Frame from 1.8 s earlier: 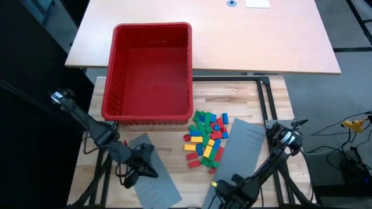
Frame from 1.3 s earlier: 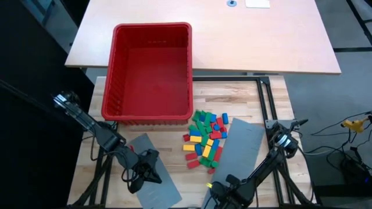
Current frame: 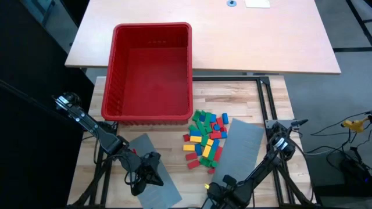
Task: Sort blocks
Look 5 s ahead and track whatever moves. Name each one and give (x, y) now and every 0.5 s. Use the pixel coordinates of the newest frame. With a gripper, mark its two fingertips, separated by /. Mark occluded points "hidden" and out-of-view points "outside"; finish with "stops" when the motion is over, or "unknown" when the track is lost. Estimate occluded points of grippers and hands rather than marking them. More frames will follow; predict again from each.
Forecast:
long grey board: (234, 168) (236, 170) (234, 170) (228, 163) (225, 162) (222, 161) (218, 160) (216, 158) (216, 158) (219, 160) (224, 163)
pile of coloured blocks: (205, 140) (205, 140) (205, 140) (199, 138) (197, 138) (196, 138) (193, 137) stops
blue cylinder block: (225, 118) (225, 118) (225, 118) (223, 115) (222, 112) (222, 110) stops
right gripper: (217, 194)/(220, 195) (220, 197)/(223, 198) (217, 195)/(220, 196) (213, 188)/(215, 189) (208, 183)/(210, 185) (202, 179)/(204, 180) (199, 175)/(201, 176) (207, 173)/(209, 175) (212, 169)/(214, 171) (214, 173)/(216, 175) (218, 182)/(220, 183)

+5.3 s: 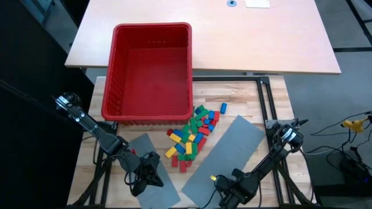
right gripper: (220, 186)/(223, 188) (221, 188)/(223, 190) (218, 189)/(220, 190) (216, 192)/(219, 193) (220, 196)/(222, 197) outside outside outside outside outside outside

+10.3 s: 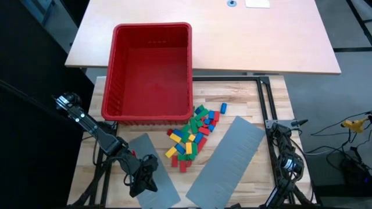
left gripper: (156, 192)/(158, 190) (156, 192)/(158, 190) (155, 193)/(156, 191) (153, 194)/(155, 193) (152, 195)/(153, 194) (151, 195)/(153, 194) (151, 196)/(153, 194) (150, 197)/(152, 195) stops

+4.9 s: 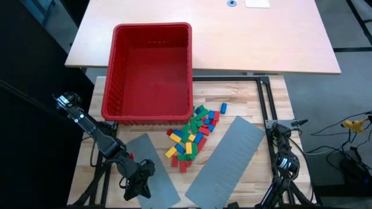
right gripper: outside outside outside outside outside (222, 194)/(223, 196) (222, 188)/(224, 190) (217, 180)/(220, 182) (213, 183)/(215, 185) (209, 192)/(212, 193) (209, 196)/(212, 198)

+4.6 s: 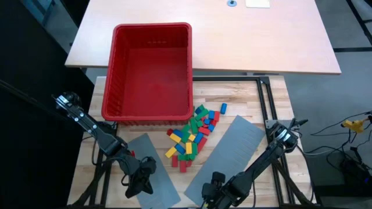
long grey board: (226, 164) (226, 164) (229, 165) (232, 166) (232, 166) (232, 166) (232, 166) (232, 166) (233, 167) (234, 168) (236, 169)
right gripper: (209, 193)/(211, 195) (210, 197)/(213, 199) (217, 201)/(219, 203) (221, 204)/(224, 206) (221, 205)/(223, 207) (221, 205)/(223, 206) (222, 206)/(224, 207) (222, 206)/(225, 208) outside outside outside

